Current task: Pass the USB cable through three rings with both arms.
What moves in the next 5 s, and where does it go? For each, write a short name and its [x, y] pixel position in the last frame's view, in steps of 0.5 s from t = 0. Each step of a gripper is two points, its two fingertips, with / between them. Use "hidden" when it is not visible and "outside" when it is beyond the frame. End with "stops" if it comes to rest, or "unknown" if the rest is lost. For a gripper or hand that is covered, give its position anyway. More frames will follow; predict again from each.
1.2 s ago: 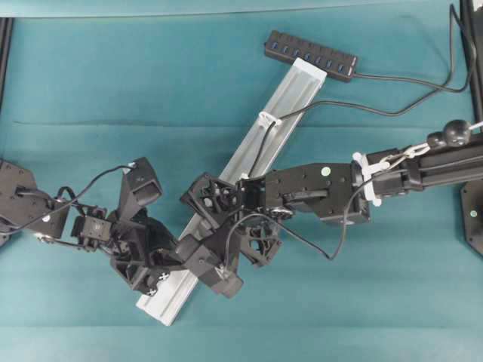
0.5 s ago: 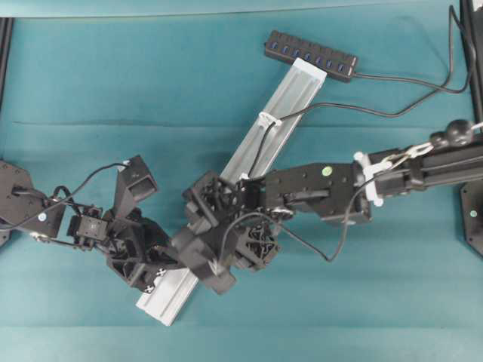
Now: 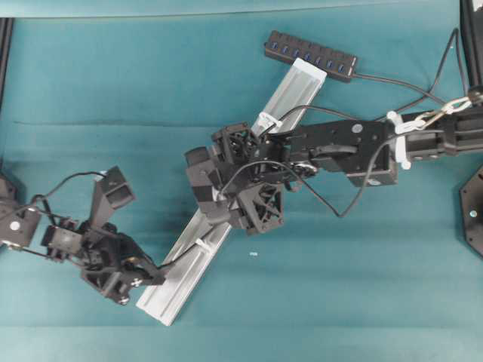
black USB cable: [358, 119] [338, 118] [331, 118] [331, 118] [333, 118] [337, 118] stops
robot's left gripper: [164, 273]/[165, 276] [142, 267]/[144, 270] [134, 264]/[135, 267] [134, 264]/[136, 267] [135, 264]/[136, 267] [146, 266]/[147, 269] [150, 253]/[159, 288] [160, 238]/[166, 279] [158, 183]/[155, 234] [137, 138]/[131, 198] [101, 105]/[96, 171]
robot's right gripper: [221, 217]/[206, 172] [228, 209]/[214, 163] [219, 204]/[207, 157] [218, 204]/[206, 157] [218, 206]/[205, 160] [217, 208]/[204, 161] [217, 209]/[204, 162] [217, 201]/[205, 152] [226, 157]/[219, 102] [259, 126]/[263, 68] [322, 115]/[334, 57]

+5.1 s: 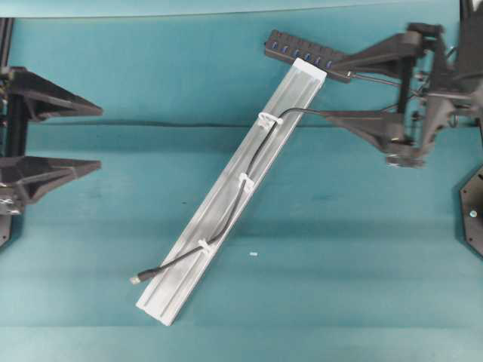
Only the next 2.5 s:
robot's left gripper: [98, 102]/[92, 169] [85, 98]/[78, 167] [78, 99]/[71, 168] [83, 103]/[77, 169] [101, 119]/[94, 183] [103, 139]/[89, 207]
robot's right gripper: [330, 115]/[342, 58] [354, 117]/[365, 67] [395, 130]/[399, 75] [370, 176]/[369, 120] [381, 171]/[379, 114] [391, 165]/[391, 109]

